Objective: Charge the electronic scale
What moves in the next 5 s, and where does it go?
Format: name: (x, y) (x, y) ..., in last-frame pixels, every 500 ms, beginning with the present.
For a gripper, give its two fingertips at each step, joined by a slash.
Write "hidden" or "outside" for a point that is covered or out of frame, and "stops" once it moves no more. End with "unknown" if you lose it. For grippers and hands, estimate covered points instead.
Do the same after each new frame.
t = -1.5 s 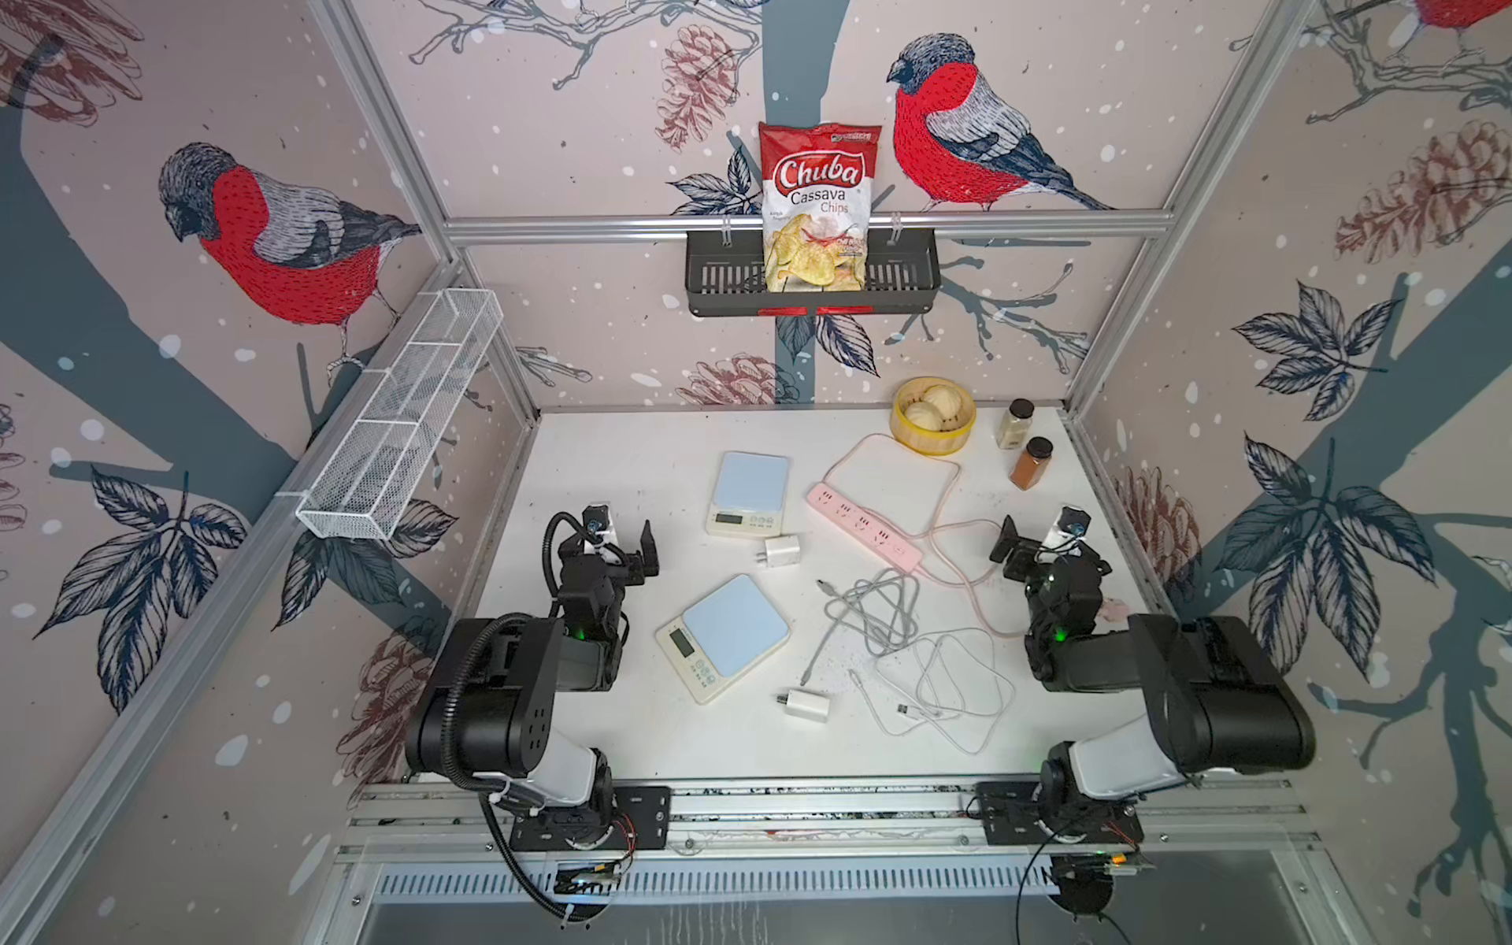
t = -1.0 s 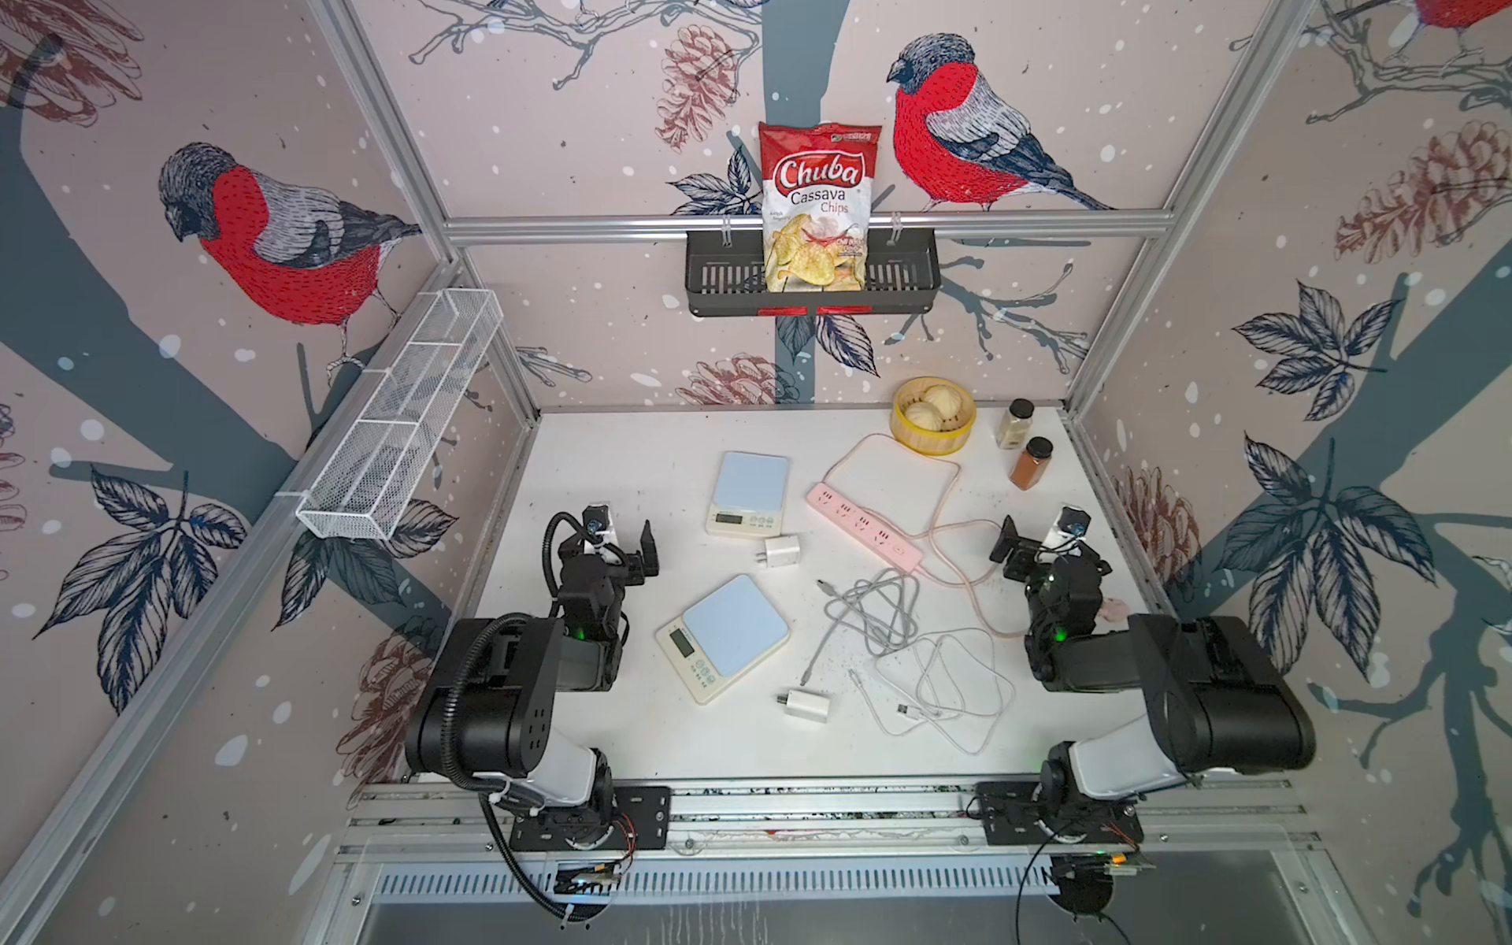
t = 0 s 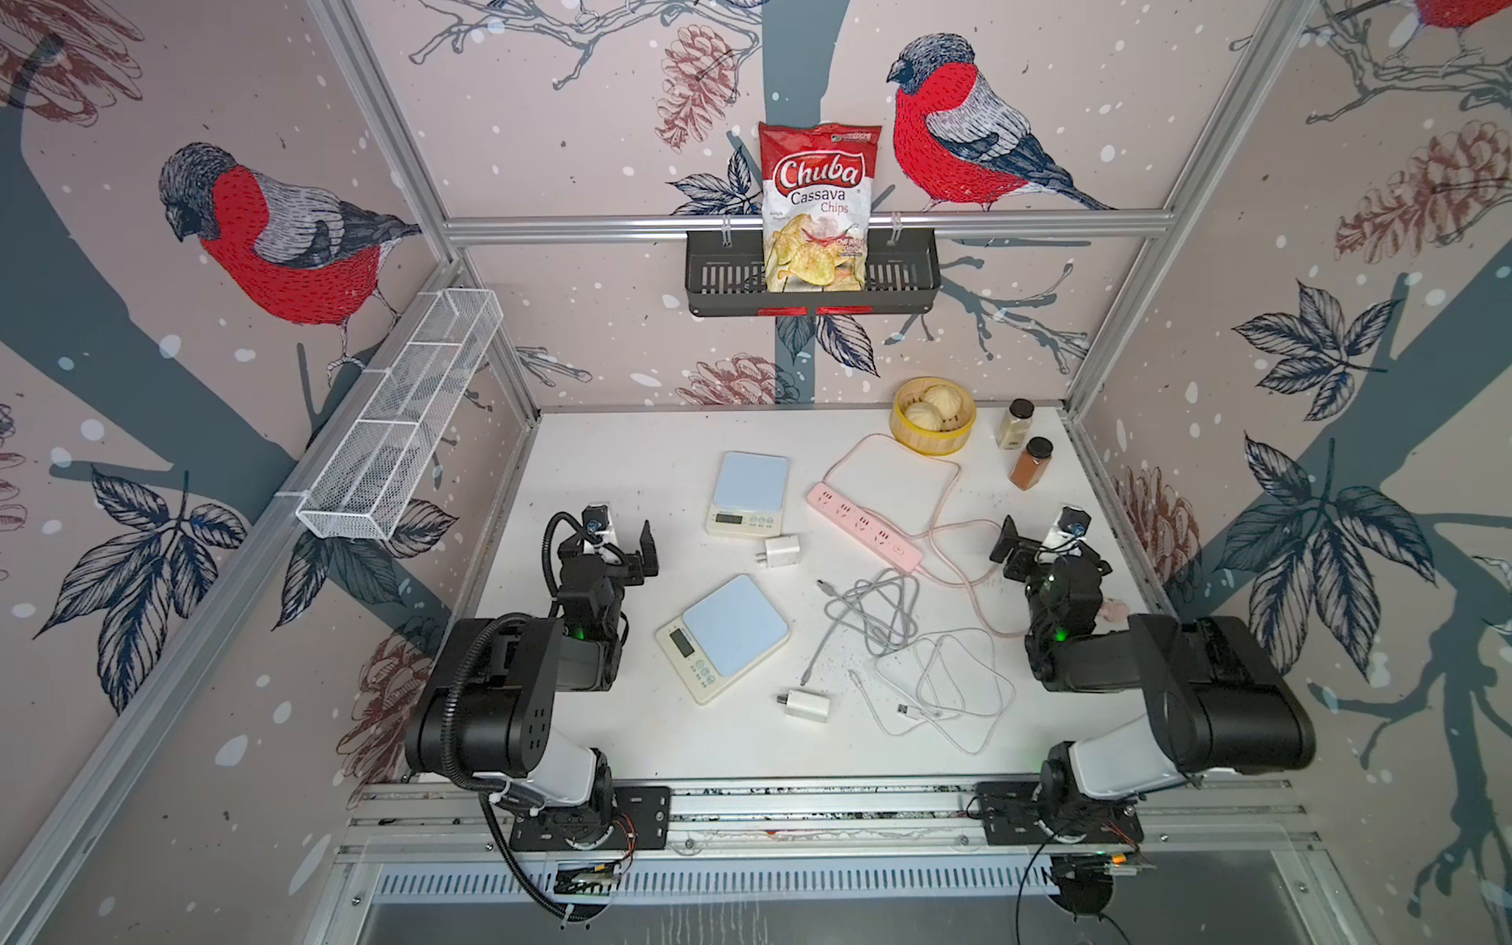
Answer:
white USB charger: (806, 704) hidden hidden hidden hidden (814, 613) (800, 629) (800, 630) (802, 627) (783, 618) (778, 620)
robot's left gripper: (587, 527)/(644, 524) (626, 467)/(687, 479) (686, 548)/(728, 599) (702, 563)/(738, 618) (719, 565)/(746, 619) (782, 599)/(785, 646) (802, 613)/(799, 648) (806, 629)/(804, 644) (789, 612)/(790, 628) (771, 606)/(774, 620) (768, 613)/(771, 628)
robot's right gripper: (1009, 520)/(1068, 535) (943, 498)/(993, 497) (806, 727)/(833, 675) (795, 730)/(812, 696) (802, 667)/(809, 650) (821, 649)/(824, 628) (807, 653)/(808, 631) (803, 654)/(805, 632) (826, 650)/(849, 612) (896, 726)/(913, 718) (912, 715)/(921, 711)

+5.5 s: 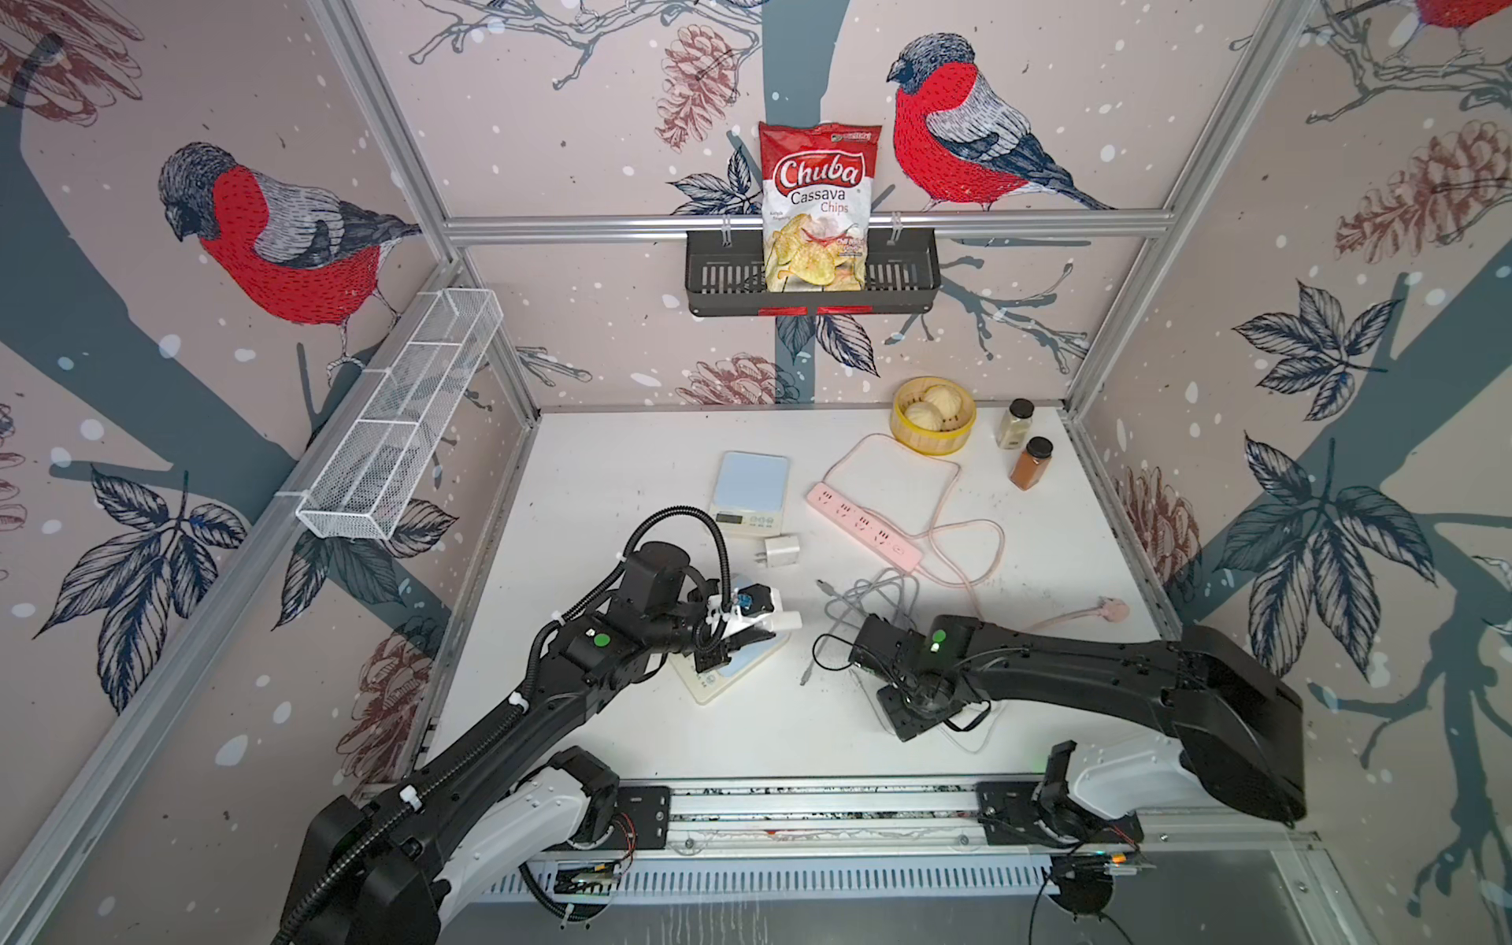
white USB charger: (777, 621) (777, 624) (777, 624) (775, 612) (773, 601) (772, 598) (772, 600) (772, 600) (772, 600) (772, 598) (770, 558)
robot's left gripper: (768, 614)/(771, 629) (768, 616)/(771, 631) (768, 615)/(770, 630) (768, 605)/(772, 620) (765, 592)/(769, 606) (763, 592)/(768, 605) (764, 594)/(768, 607) (764, 594)/(768, 607) (764, 595)/(768, 608) (764, 592)/(768, 605) (755, 553)/(761, 566)
robot's right gripper: (898, 723)/(925, 708) (909, 725)/(934, 713) (900, 715)/(907, 710) (872, 666)/(874, 665) (884, 601)/(911, 597) (886, 587)/(903, 592) (877, 579)/(893, 586) (872, 580)/(885, 586) (872, 576)/(883, 580) (862, 563)/(869, 563) (842, 599)/(848, 590)

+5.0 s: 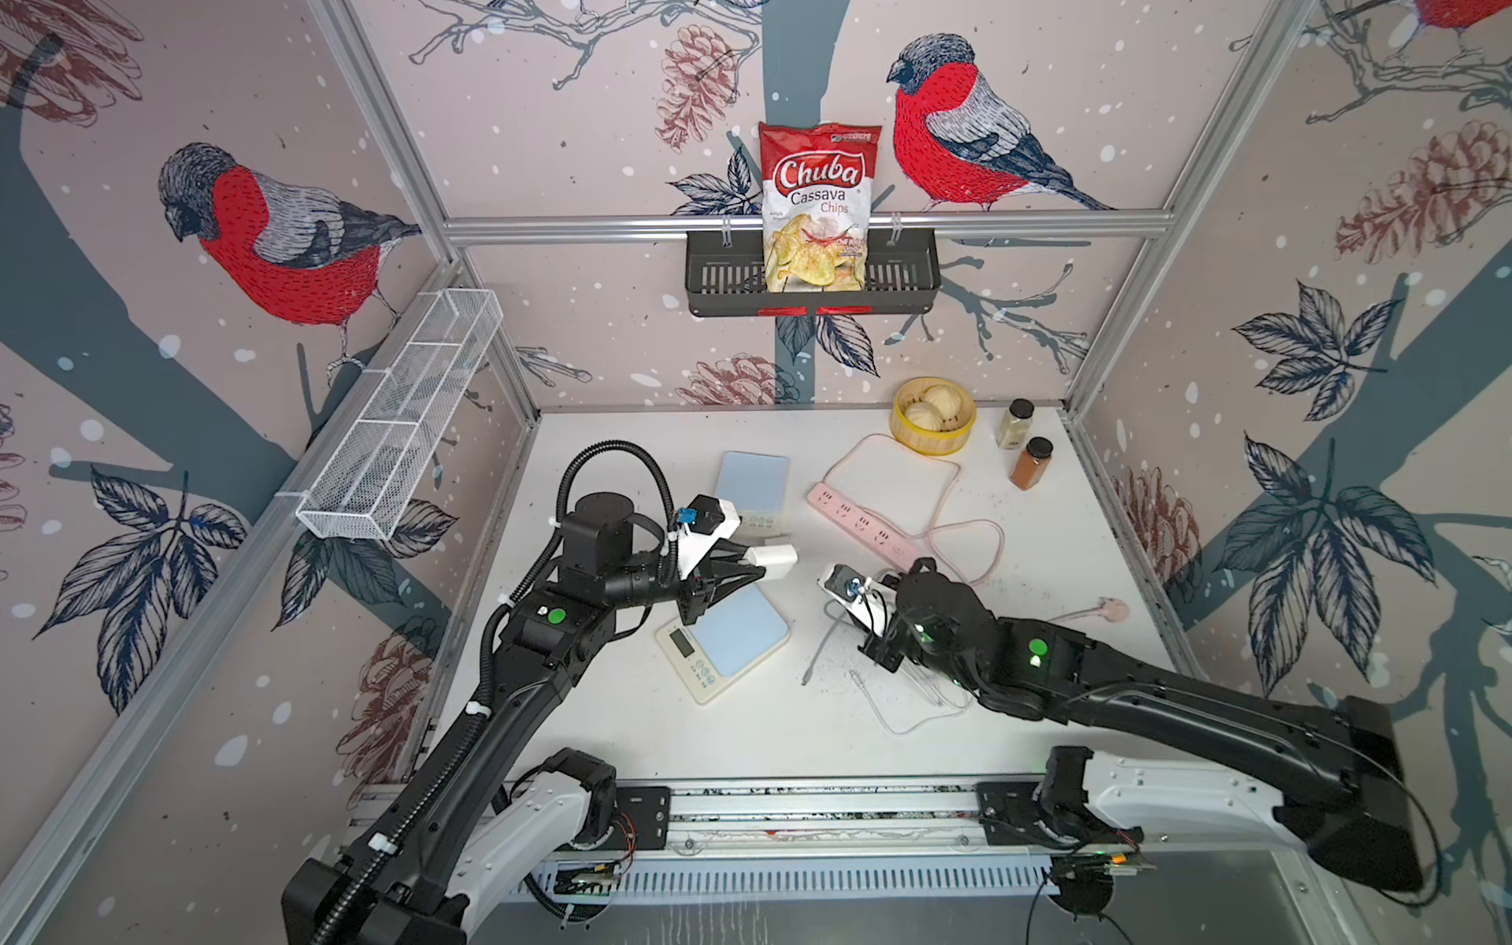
white USB charger: (770, 558) (780, 570) (790, 583) (798, 580) (800, 571) stops
robot's left gripper: (755, 553)/(761, 566) (767, 569)/(771, 578) (775, 577)/(778, 585) (783, 561)/(784, 567) stops

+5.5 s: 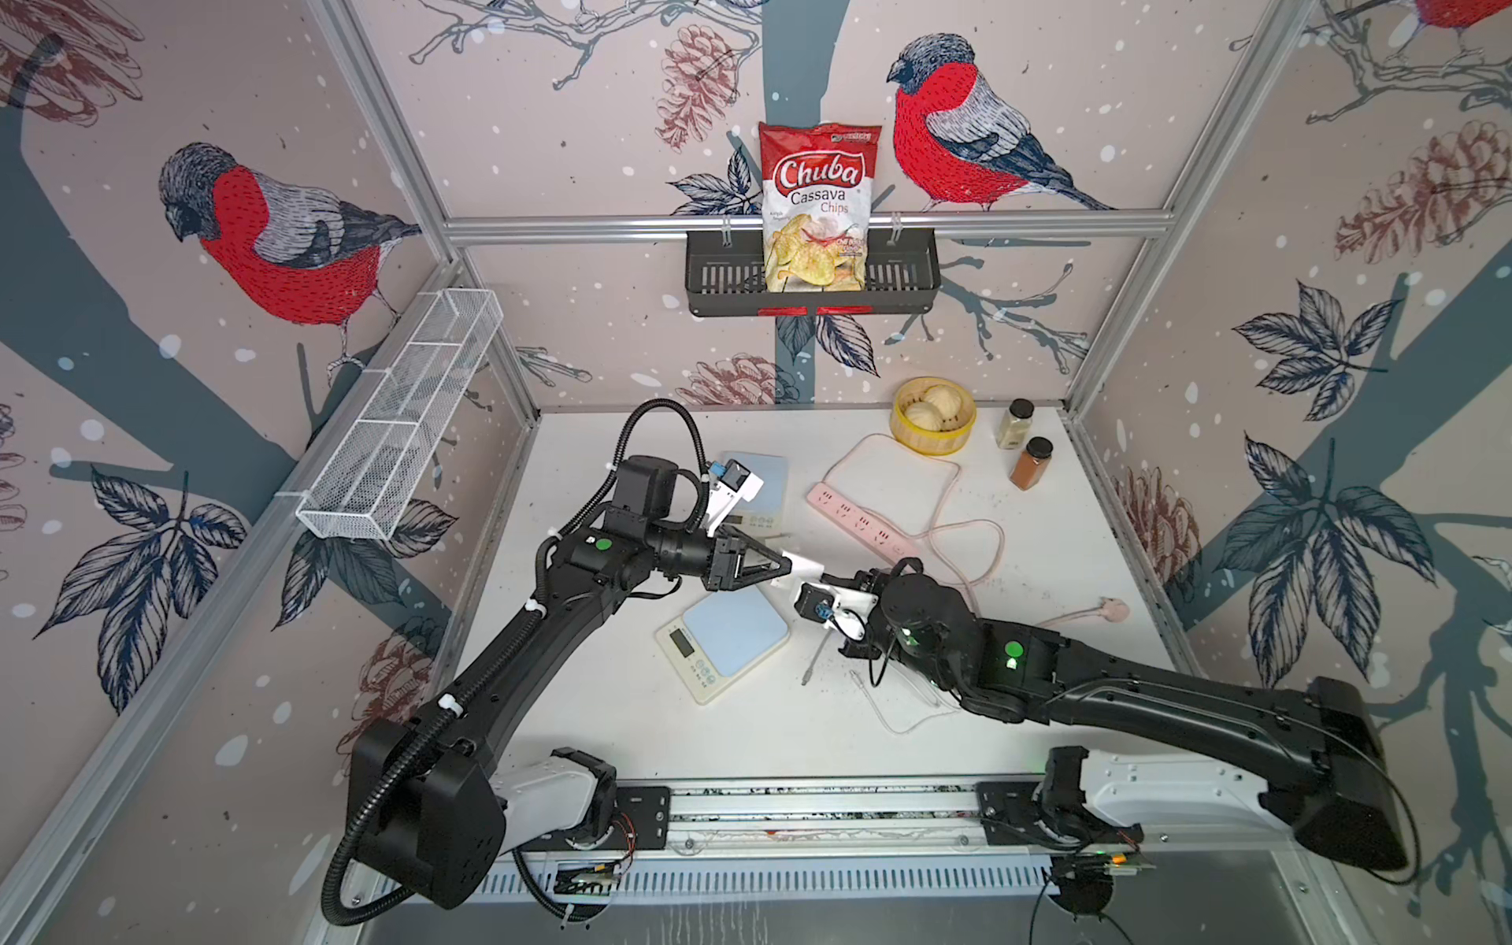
white USB charger: (798, 567) (784, 560) (782, 576) (780, 576) (782, 580) (786, 590) (787, 596) (785, 595) (781, 580) stops
robot's left gripper: (785, 563)/(789, 567) (770, 550)/(775, 553) (769, 565)/(772, 569) (768, 565)/(771, 569) (768, 570)/(772, 575) (777, 579)/(781, 584) (780, 596)/(784, 601) (761, 572)/(765, 578) stops
robot's right gripper: (817, 588)/(821, 577) (837, 593)/(861, 554) (819, 597)/(835, 567) (809, 588)/(813, 580) (808, 593)/(811, 585) (812, 603)/(815, 595) (813, 625)/(815, 616) (815, 606)/(838, 562) (824, 592)/(843, 552) (789, 589)/(792, 561) (782, 597)/(784, 566)

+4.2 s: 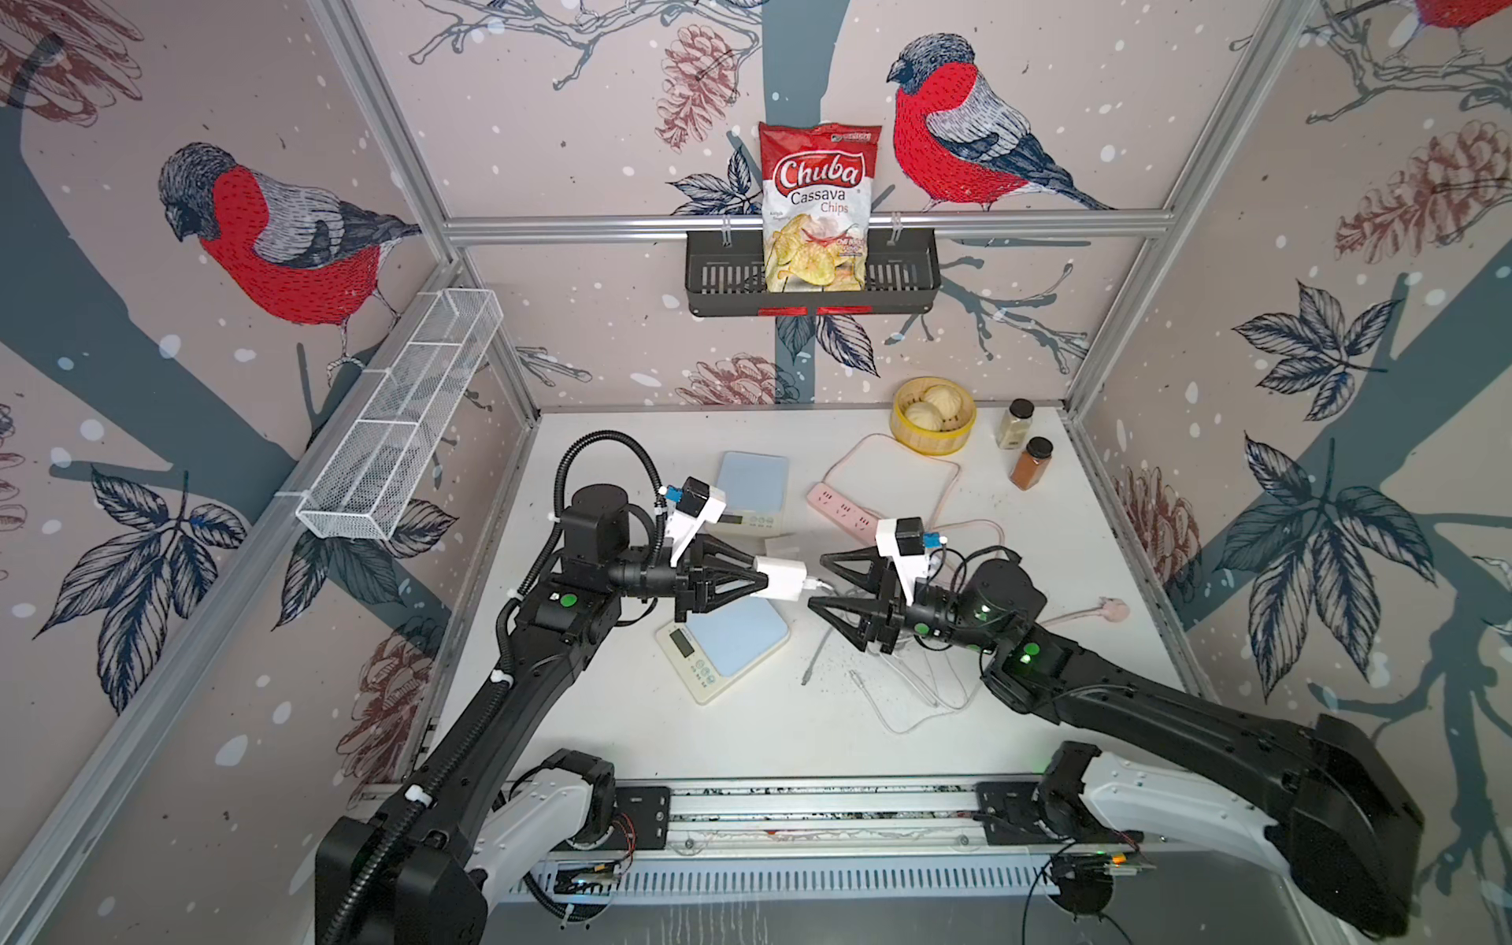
white USB charger: (780, 576) (781, 579) (782, 581) (815, 531) hidden hidden (895, 522) stops
robot's left gripper: (764, 567)/(765, 577) (764, 574)/(764, 584) (764, 571)/(765, 581) (749, 547)/(761, 582) (728, 524)/(756, 547) (759, 532)/(787, 550) (782, 519)/(809, 531) (793, 494)/(821, 502) (796, 499)/(823, 507) (797, 513)/(823, 521) (795, 498)/(822, 508)
robot's right gripper: (810, 599)/(822, 560) (781, 586)/(782, 570) (780, 594)/(782, 572) (805, 537)/(811, 523) (865, 513)/(878, 505) (874, 519)/(886, 510) (881, 527)/(892, 518) (880, 529)/(890, 519) (881, 530)/(891, 520) (877, 535)/(886, 525) (863, 515)/(882, 499)

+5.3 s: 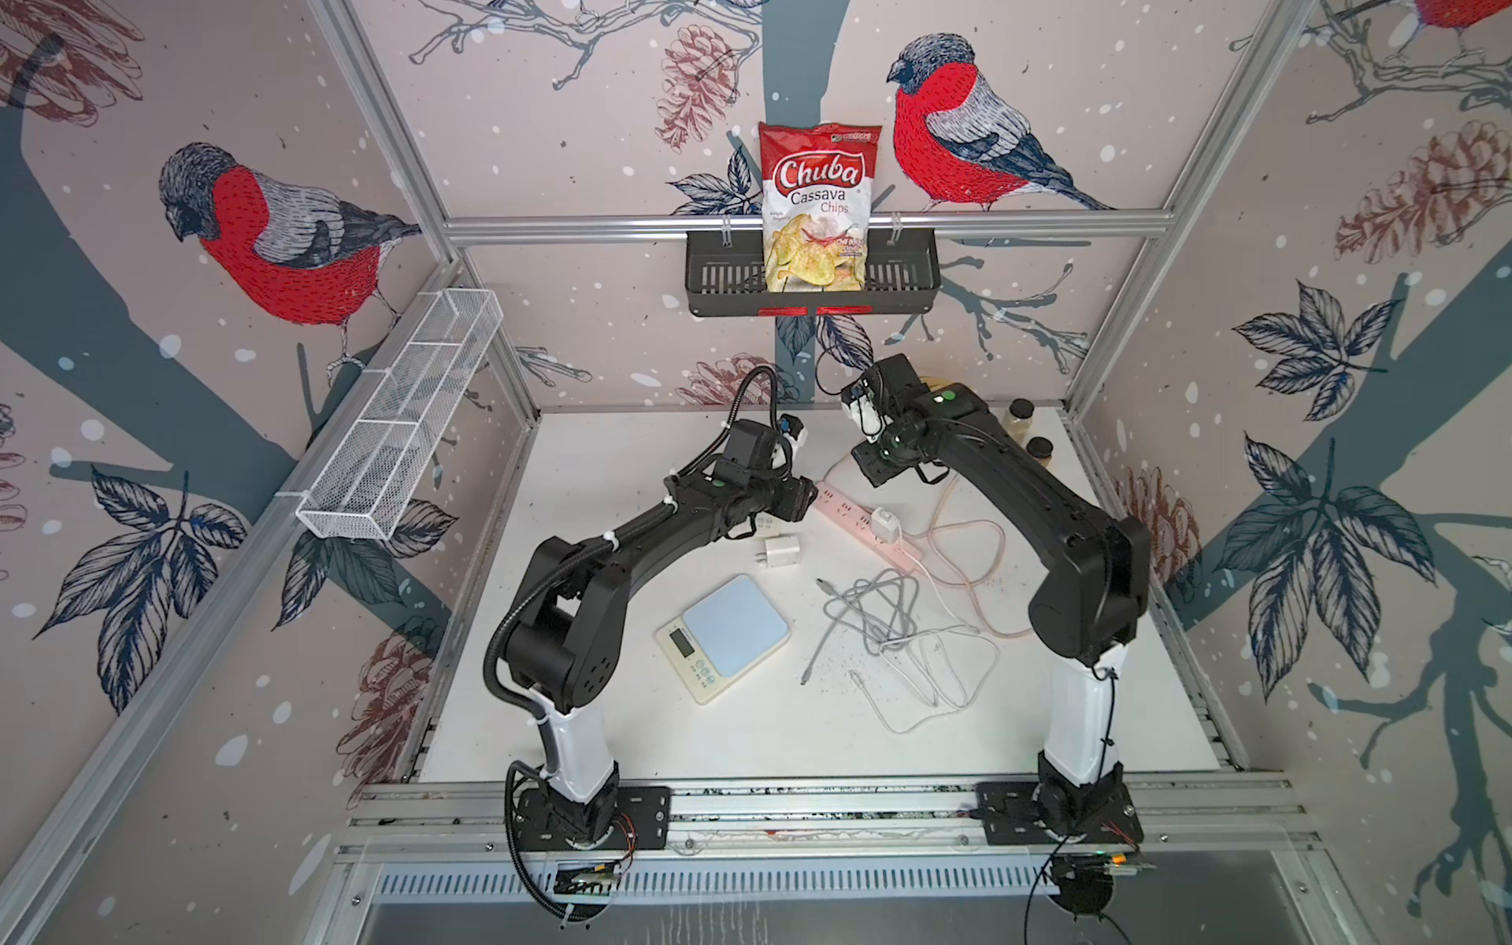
larger cream scale with blue top: (723, 636) (723, 636) (724, 636) (730, 637) (742, 639) (754, 636) (761, 638) (763, 631) (760, 621) (751, 597) (745, 585)
robot's left gripper: (787, 481)/(815, 493) (689, 538)/(723, 545) (695, 596)/(723, 594) (695, 625)/(721, 621) (704, 623)/(729, 615) (691, 637)/(717, 624) (719, 649)/(737, 634) (730, 639)/(742, 628) (733, 628)/(740, 624) (716, 590)/(725, 587) (711, 591)/(720, 588)
robot's right gripper: (862, 473)/(887, 456) (845, 608)/(871, 594) (732, 673)/(754, 661) (773, 647)/(793, 642) (772, 643)/(785, 643) (798, 637)/(807, 638) (802, 639)/(809, 641) (798, 635)/(807, 638) (788, 622)/(804, 623) (829, 665)/(850, 659) (857, 695)/(872, 690)

